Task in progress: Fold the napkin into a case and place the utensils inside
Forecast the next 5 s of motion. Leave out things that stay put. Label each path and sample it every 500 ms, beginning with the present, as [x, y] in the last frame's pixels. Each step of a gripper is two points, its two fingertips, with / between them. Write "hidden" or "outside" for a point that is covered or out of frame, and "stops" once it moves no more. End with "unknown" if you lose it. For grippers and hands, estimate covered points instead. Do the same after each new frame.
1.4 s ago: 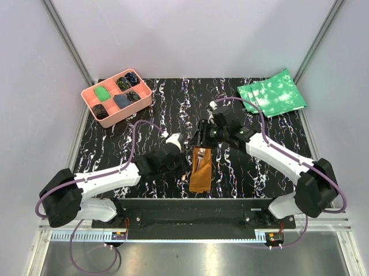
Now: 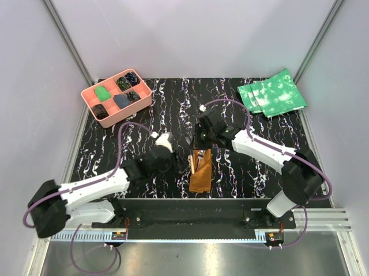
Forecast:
silver spoon: [190, 153] [204, 145] [207, 144] [208, 143] [208, 144] [207, 149] [207, 153] [205, 160] [204, 165] stops
robot's left gripper: [182, 166]/[187, 166] [194, 182]/[194, 182] [199, 184]/[199, 184] stops
robot's right gripper: [190, 147]/[190, 147] [203, 140]/[203, 140] [205, 141]/[205, 141] [208, 138]/[208, 138] [206, 138]/[206, 138] [207, 144]/[207, 144] [207, 146]/[207, 146] [207, 155]/[207, 155] [206, 161]/[206, 161] [202, 153]/[208, 154] [200, 145]/[200, 145]

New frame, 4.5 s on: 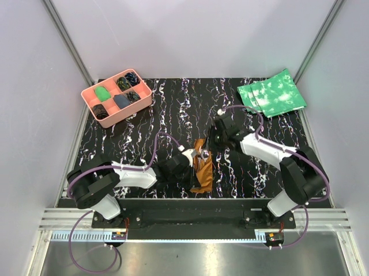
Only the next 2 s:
robot's left gripper: [201, 186]/[201, 186] [201, 186]/[201, 186] [201, 185]/[201, 185] [197, 182]/[197, 182] [184, 160]/[191, 161]
robot's right gripper: [202, 148]/[207, 149] [199, 145]/[200, 145] [194, 144]/[195, 145] [191, 140]/[194, 140] [200, 128]/[216, 130]

